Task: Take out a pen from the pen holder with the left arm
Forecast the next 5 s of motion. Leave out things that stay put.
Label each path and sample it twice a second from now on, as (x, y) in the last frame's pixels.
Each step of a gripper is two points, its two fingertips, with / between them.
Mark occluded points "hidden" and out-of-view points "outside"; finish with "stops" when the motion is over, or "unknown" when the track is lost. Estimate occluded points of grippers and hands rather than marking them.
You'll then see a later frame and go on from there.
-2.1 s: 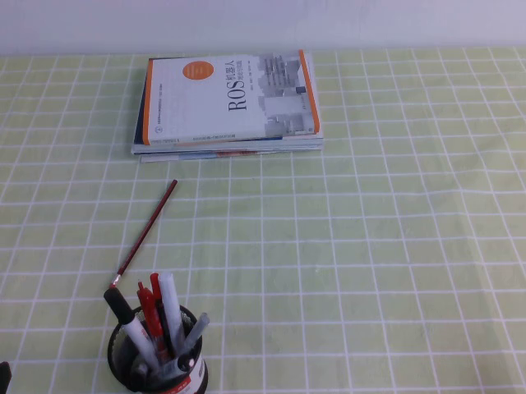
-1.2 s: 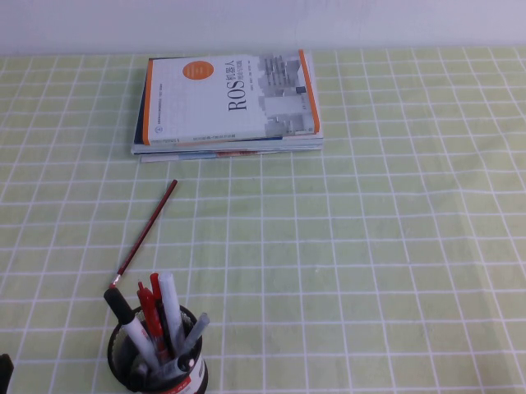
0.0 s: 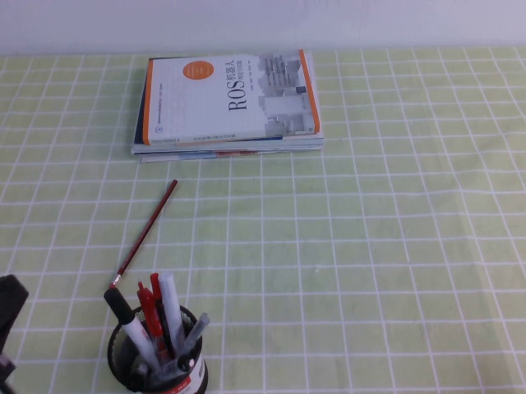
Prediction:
white marker with black cap: (136, 333) (136, 333) (136, 333) (136, 333) (136, 333) (136, 334) (136, 335) (136, 336) (134, 335) (131, 321) (128, 297)
robot's left gripper: (12, 291)/(12, 291) (62, 253)/(62, 253) (64, 276)/(64, 276) (51, 309)/(81, 306) (57, 303)/(93, 298) (69, 297)/(102, 288) (77, 297)/(111, 287) (90, 293)/(123, 283) (100, 285)/(117, 280) (109, 272)/(114, 271) (92, 215)/(98, 214)

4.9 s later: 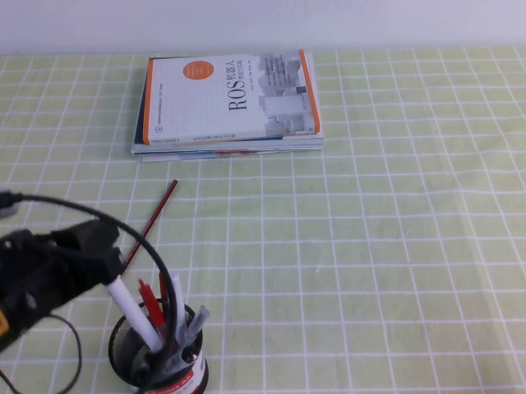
white marker with black cap: (128, 303) (128, 272) (129, 242) (129, 211) (151, 231) (155, 234) (152, 237) (155, 240) stops
robot's left gripper: (103, 231)/(109, 231) (54, 136)/(61, 135) (97, 117)/(103, 118) (167, 154)/(171, 157) (193, 183)/(197, 185) (185, 195)/(189, 197) (188, 194)/(198, 199) (185, 136)/(192, 139) (104, 176)/(104, 176) (37, 262)/(38, 262) (29, 285)/(29, 285)

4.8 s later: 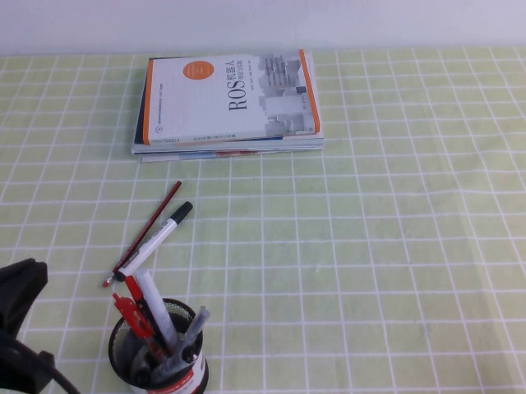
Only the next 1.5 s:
robot's left gripper: (38, 273)/(38, 273) outside outside outside

